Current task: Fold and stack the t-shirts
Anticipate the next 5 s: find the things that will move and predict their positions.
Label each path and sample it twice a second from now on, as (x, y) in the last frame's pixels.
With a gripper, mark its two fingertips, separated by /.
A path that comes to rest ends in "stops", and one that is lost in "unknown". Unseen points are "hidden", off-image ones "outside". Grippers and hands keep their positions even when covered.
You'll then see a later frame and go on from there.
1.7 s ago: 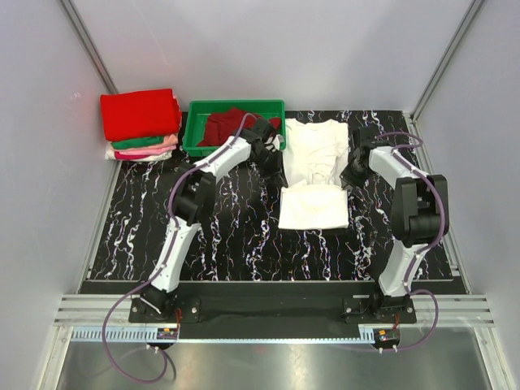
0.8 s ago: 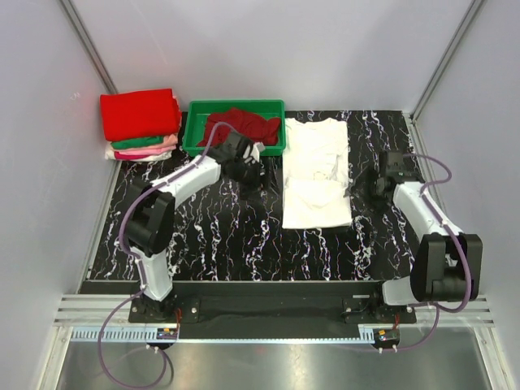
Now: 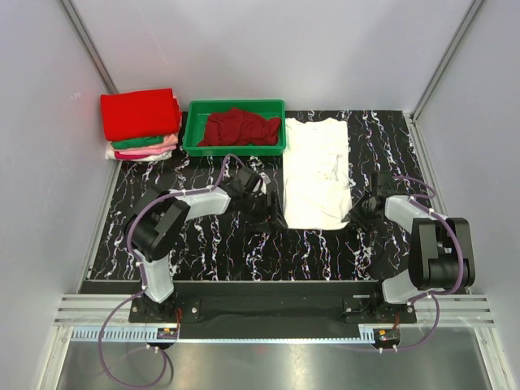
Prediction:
white t-shirt: (316, 174) (316, 175) (316, 176) (315, 191) (311, 217) (310, 219) (312, 213) (310, 206) (308, 202) stops
robot's left gripper: (271, 231)/(287, 226) (282, 231)/(296, 226) (292, 225)/(292, 225) (287, 240)/(287, 240) (282, 280)/(282, 280) (284, 234)/(284, 234) (284, 215)/(285, 215) (276, 182)/(278, 181) (261, 178)/(279, 166) (257, 190)/(276, 183) (276, 189)/(285, 186)
robot's right gripper: (344, 221)/(346, 223) (344, 221)/(345, 222) (343, 221)/(344, 222) (344, 225)/(345, 226) (345, 263)/(346, 264) (346, 228)/(347, 229) (344, 202)/(344, 203) (333, 174)/(334, 175) (331, 156)/(344, 170) (336, 188)/(351, 201) (339, 189)/(355, 201)

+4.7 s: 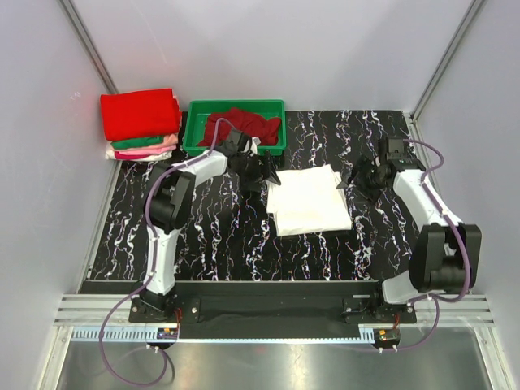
white t-shirt: (308, 202) (309, 202) (269, 198) (229, 195) (200, 168) (177, 143) (161, 125) (150, 110) (142, 104) (136, 105) (138, 110)
robot's left gripper: (261, 191)/(280, 184) (282, 190)/(283, 189) (259, 196)/(259, 196) (207, 181)/(207, 181) (187, 153)/(187, 153) (163, 112)/(163, 112) (148, 102)/(148, 102) (124, 83)/(125, 83) (111, 80)/(111, 79) (98, 87)/(98, 87) (103, 102)/(123, 91)
robot's right gripper: (338, 187)/(353, 200) (339, 192)/(355, 204) (338, 200)/(354, 211) (336, 199)/(352, 211) (335, 201)/(351, 213) (332, 204)/(347, 216) (331, 207)/(346, 220) stops

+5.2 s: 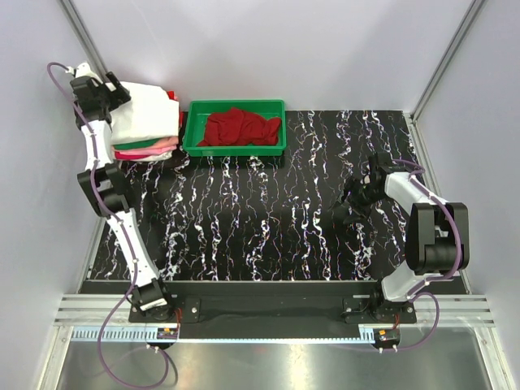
robot's left gripper: (103, 102)/(124, 91) (89, 83)/(114, 71) (160, 87)/(184, 83) (155, 98)/(178, 93) (146, 88)/(167, 83) (149, 96)/(167, 92) (154, 98)/(163, 96) (159, 99)/(159, 99) (161, 86)/(161, 86) (168, 82)/(168, 82) (163, 90)/(186, 86)

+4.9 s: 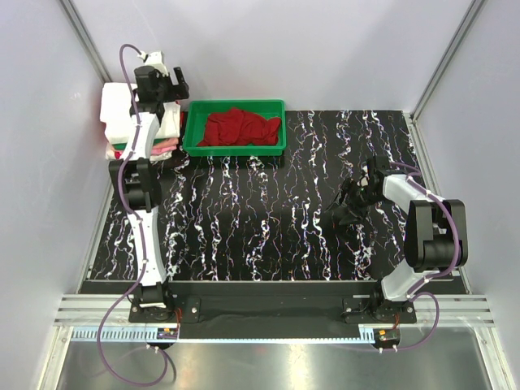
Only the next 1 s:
robot's left gripper: (163, 89)/(185, 86) (175, 86)/(200, 81) (177, 186)/(202, 180)
robot's right gripper: (326, 211)/(339, 222) (326, 203)/(340, 215) (327, 188)/(341, 199)

